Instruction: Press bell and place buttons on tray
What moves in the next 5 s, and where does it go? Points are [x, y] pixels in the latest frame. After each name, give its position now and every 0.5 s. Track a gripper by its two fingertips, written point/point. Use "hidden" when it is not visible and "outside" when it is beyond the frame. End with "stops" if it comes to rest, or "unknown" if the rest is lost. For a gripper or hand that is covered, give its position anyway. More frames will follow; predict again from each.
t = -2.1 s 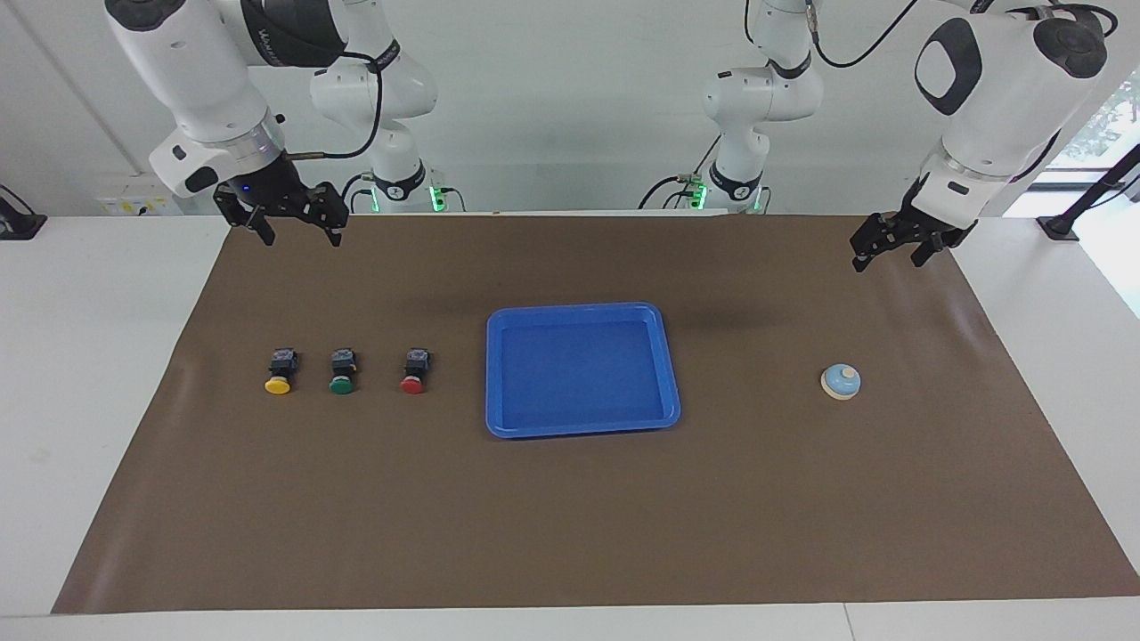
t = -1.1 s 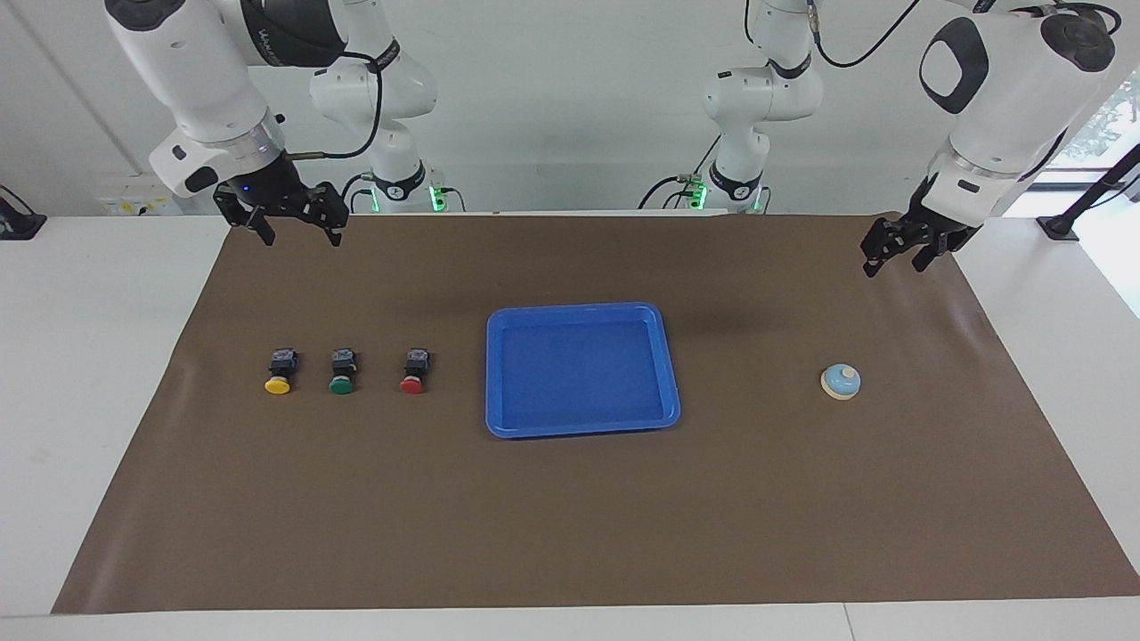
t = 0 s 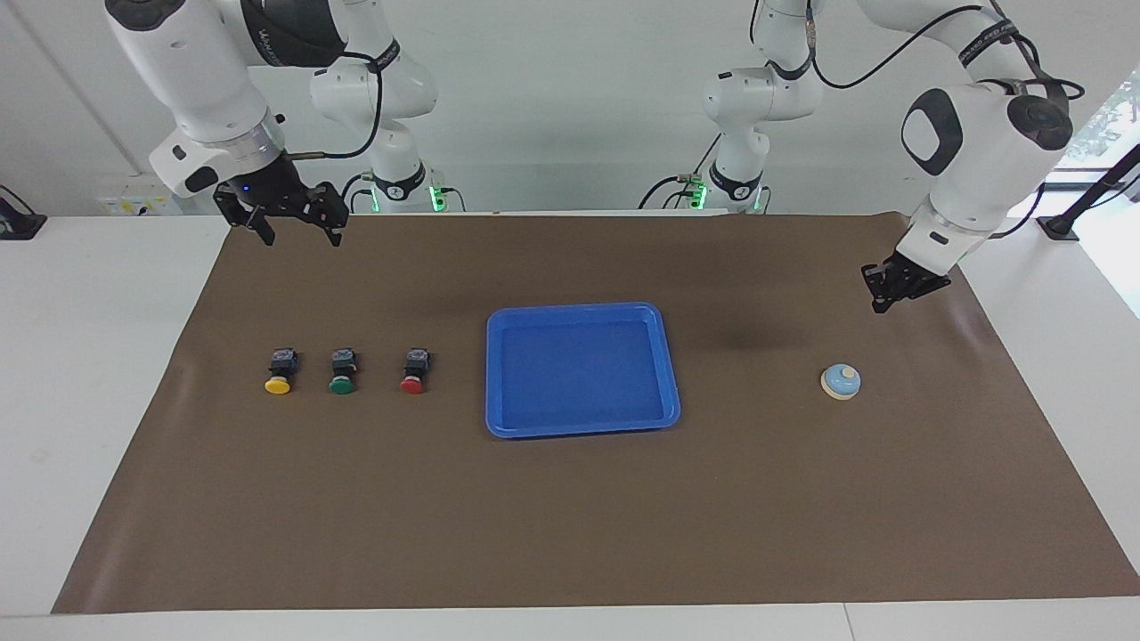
robot's left gripper: [879, 312]/[880, 312] [869, 358]/[870, 358] [855, 380]/[856, 380] [859, 372]/[860, 372] [878, 309]/[928, 310] [878, 280]/[935, 281] [880, 265]/[939, 266] [875, 250]/[932, 249] stops

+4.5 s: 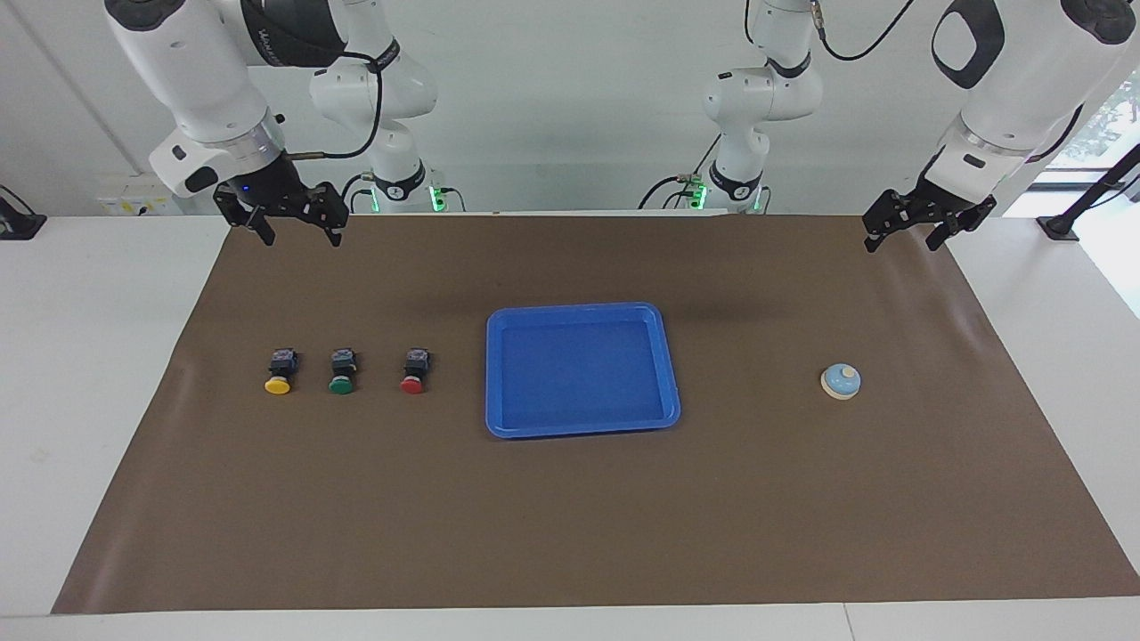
robot's right gripper: [272, 240]/[334, 241] [272, 240]/[334, 241] [272, 239]/[334, 241] [272, 239]/[334, 241] [272, 239]/[334, 241] [272, 239]/[334, 241] [259, 246]/[320, 247] [232, 313]/[288, 312] [243, 360]/[295, 358] [250, 365]/[300, 361] [267, 369]/[293, 367]

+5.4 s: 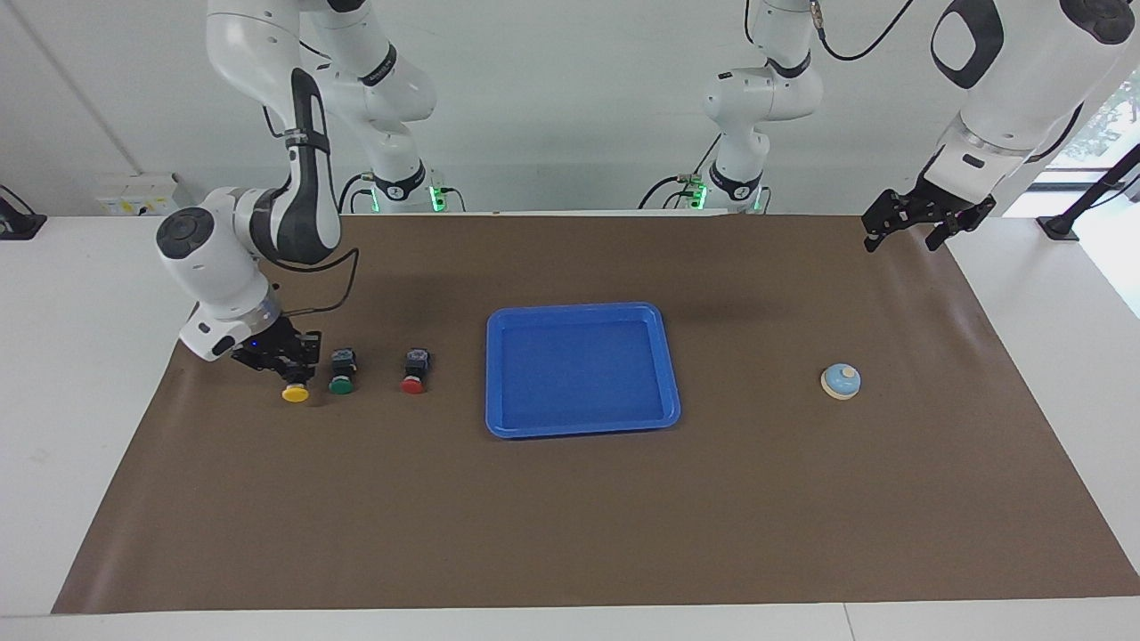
yellow push button: [296, 379] [455, 363] [520, 360] stops
green push button: [342, 370] [342, 370] [342, 370] [342, 370] [342, 370] [342, 370] [342, 370] [342, 370] [342, 370] [352, 369] [466, 359]
robot's right gripper: [290, 375]/[312, 372] [451, 353]/[474, 352] [508, 356]/[530, 355] [513, 359]/[533, 358] [492, 350]/[539, 350] [357, 345]/[411, 342] [323, 363]/[373, 361] [316, 366]/[364, 362] [332, 371]/[361, 368] [338, 369]/[360, 366] [465, 352]/[488, 350]

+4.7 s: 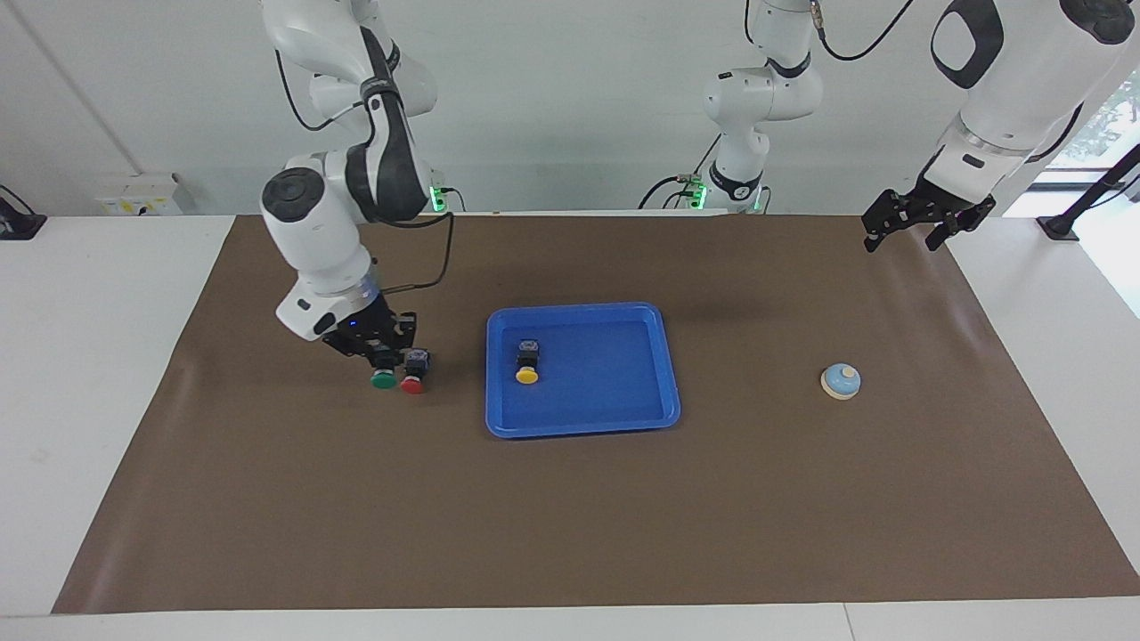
green push button: [383, 367] [528, 355] [551, 359] [572, 363] stops
red push button: [415, 370] [415, 370] [415, 370] [415, 370] [415, 370] [415, 370] [415, 370] [415, 370] [416, 373] [476, 354] [555, 346]
robot's right gripper: [374, 362]/[398, 359] [527, 352]/[550, 351] [563, 361]/[583, 361] [561, 361]/[581, 360] [535, 348]/[583, 348] [411, 354]/[462, 360] [393, 357]/[439, 364] [394, 355]/[436, 361] [408, 362]/[427, 365] [444, 344]/[466, 346] [568, 331]/[591, 332]

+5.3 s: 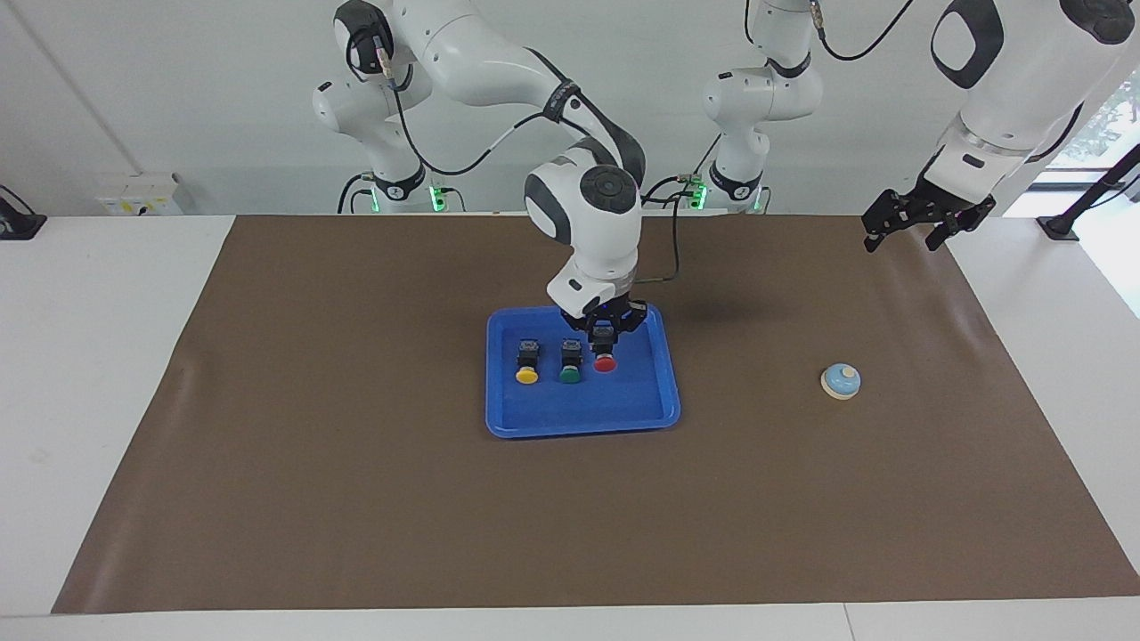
robot's left gripper: [872, 250]/[929, 249] [872, 250]/[929, 249] [872, 250]/[929, 249] [872, 250]/[929, 249] [872, 250]/[929, 249] [872, 250]/[929, 249] [872, 250]/[929, 249] [872, 250]/[929, 249] [872, 250]/[929, 249] [876, 256]/[918, 255] [890, 286]/[890, 286]
robot's right gripper: [592, 340]/[614, 340] [598, 344]/[619, 345] [603, 344]/[623, 344] [597, 348]/[620, 348] [570, 323]/[621, 326] [434, 286]/[494, 284] [320, 258]/[382, 255] [271, 252]/[334, 253] [259, 234]/[321, 235] stops

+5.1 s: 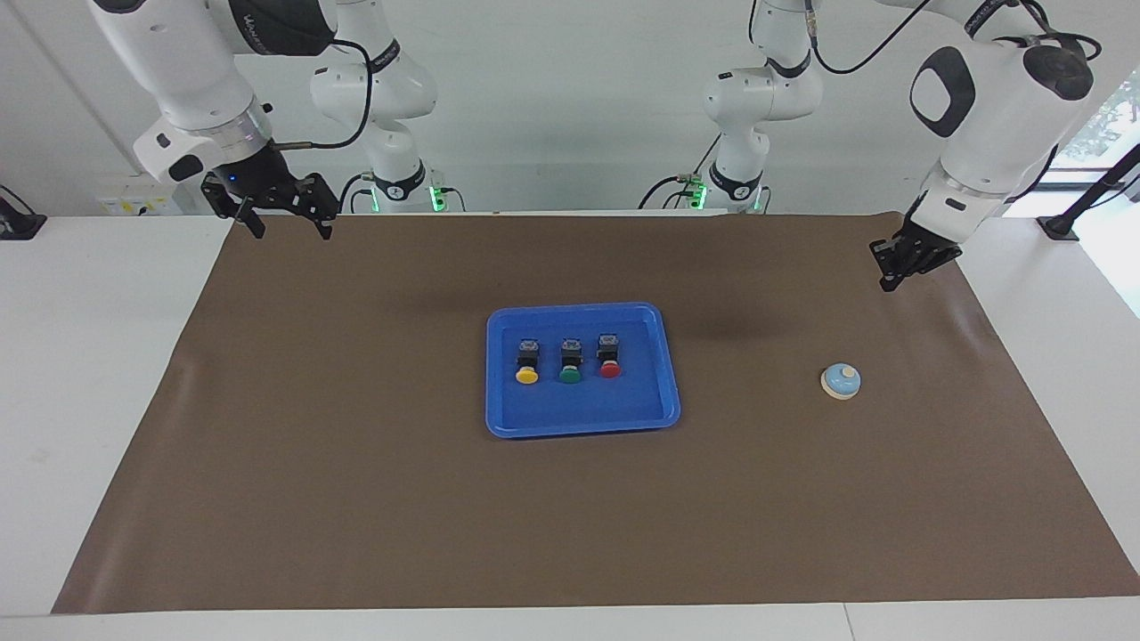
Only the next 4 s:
robot's left gripper: [887, 291]/[888, 291] [866, 347]/[867, 347] [859, 376]/[859, 376] [848, 376]/[848, 376] [868, 355]/[869, 355] [878, 304]/[901, 303] [864, 255]/[918, 252] stops

